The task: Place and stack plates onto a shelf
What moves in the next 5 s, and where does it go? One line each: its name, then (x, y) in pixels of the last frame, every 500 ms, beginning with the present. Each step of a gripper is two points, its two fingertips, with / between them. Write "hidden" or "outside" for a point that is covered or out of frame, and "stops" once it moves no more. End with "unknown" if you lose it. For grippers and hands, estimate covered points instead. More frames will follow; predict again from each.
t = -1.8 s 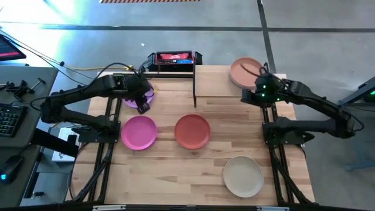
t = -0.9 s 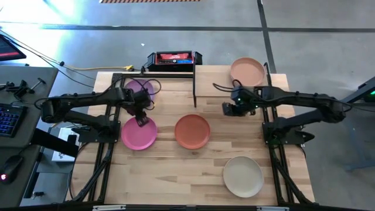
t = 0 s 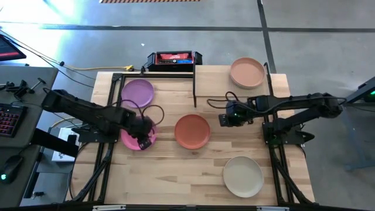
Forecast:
pink plate: (139, 132) (139, 132) (139, 132) (140, 132) (140, 132) (141, 132) (151, 133) (162, 137) (170, 138) (175, 133) (179, 129)
robot's left gripper: (146, 137)/(148, 141) (147, 143)/(149, 147) (148, 145)/(150, 149) (148, 145)/(150, 149) (149, 147)/(150, 148) (145, 148)/(145, 148) (147, 149)/(147, 149) (150, 151)/(150, 151) (154, 147)/(154, 147) (158, 141)/(158, 142) (163, 138)/(163, 138)
robot's right gripper: (224, 125)/(227, 124) (221, 127)/(224, 127) (219, 127)/(222, 127) (218, 126)/(221, 126) (218, 126)/(221, 126) (215, 125)/(218, 125) (205, 124)/(207, 124) (194, 129)/(196, 129) (192, 130)/(194, 130) (194, 128)/(197, 128) (196, 127)/(198, 127)

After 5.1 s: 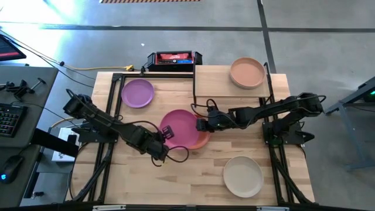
pink plate: (180, 129) (182, 128) (183, 129) (186, 129) (192, 119) (203, 93) (212, 75) (212, 76) (214, 77) stops
robot's left gripper: (164, 138)/(164, 138) (166, 138)/(166, 138) (168, 135)/(166, 137) (166, 132)/(164, 137) (160, 119)/(158, 124) (159, 104)/(158, 109) (152, 88)/(152, 93) (149, 83)/(149, 88) stops
robot's right gripper: (196, 127)/(199, 127) (197, 126)/(198, 126) (198, 126)/(198, 126) (200, 126)/(200, 126) (207, 115)/(207, 115) (219, 93)/(219, 93) (229, 76)/(229, 76) (226, 77)/(226, 77) (230, 79)/(230, 79) (229, 78)/(230, 79) (228, 73)/(231, 74)

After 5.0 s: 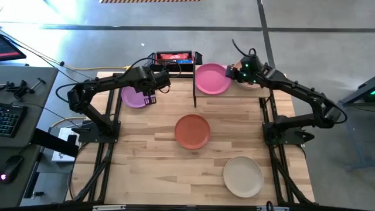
robot's right gripper: (228, 73)/(231, 74) (224, 77)/(226, 78) (224, 83)/(227, 84) (226, 82)/(229, 83) (226, 84)/(229, 84) (231, 123)/(233, 121) (234, 141)/(235, 138) (236, 154)/(236, 150) (237, 161)/(236, 157) (235, 160)/(235, 156) (235, 161)/(235, 160)

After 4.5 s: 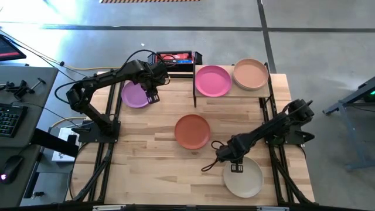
cream plate: (243, 176) (240, 176) (236, 176) (231, 172) (221, 152) (207, 123) (209, 83) (216, 69) (214, 75) stops
robot's right gripper: (235, 160)/(235, 156) (235, 161)/(235, 160) (237, 162)/(237, 162) (235, 154)/(235, 154) (231, 138)/(231, 138) (221, 117)/(221, 117) (226, 79)/(226, 79) (234, 69)/(234, 69) (230, 78)/(230, 78) stops

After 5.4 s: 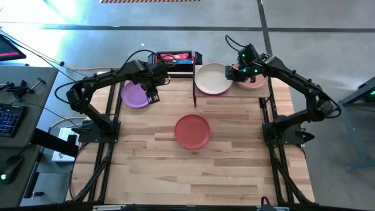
robot's left gripper: (152, 88)/(153, 93) (152, 88)/(153, 93) (152, 88)/(154, 92) (154, 87)/(155, 92) (154, 87)/(155, 91) (154, 87)/(156, 91) (154, 87)/(155, 91) (154, 92)/(155, 96) (150, 99)/(152, 103) (147, 103)/(149, 106) (143, 103)/(146, 106)
robot's right gripper: (227, 79)/(230, 79) (230, 78)/(233, 78) (229, 81)/(232, 82) (231, 82)/(235, 82) (225, 89)/(228, 89) (212, 100)/(215, 100) (210, 96)/(213, 96) (208, 101)/(211, 101) (207, 105)/(210, 104) stops

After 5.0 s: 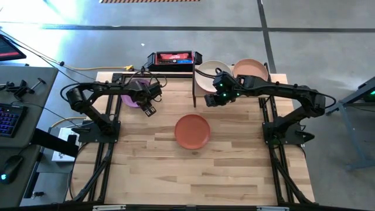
purple plate: (137, 93) (137, 93) (137, 92) (142, 82) (148, 71) (159, 68) (172, 77) (177, 85) (180, 86) (182, 86) (185, 86)
robot's left gripper: (143, 103)/(146, 106) (144, 104)/(146, 107) (143, 105)/(143, 105) (144, 101)/(144, 101) (145, 88)/(145, 88) (149, 80)/(149, 80) (159, 89)/(159, 89) (163, 95)/(163, 95) (164, 96)/(164, 96) (167, 96)/(167, 96) (170, 96)/(169, 96)
robot's right gripper: (207, 105)/(210, 104) (207, 104)/(210, 104) (207, 105)/(210, 104) (208, 102)/(211, 101) (197, 87)/(199, 86) (194, 70)/(195, 70) (201, 71)/(204, 71) (197, 82)/(200, 81) (199, 85)/(202, 84) (199, 85)/(202, 85) (202, 86)/(202, 86)

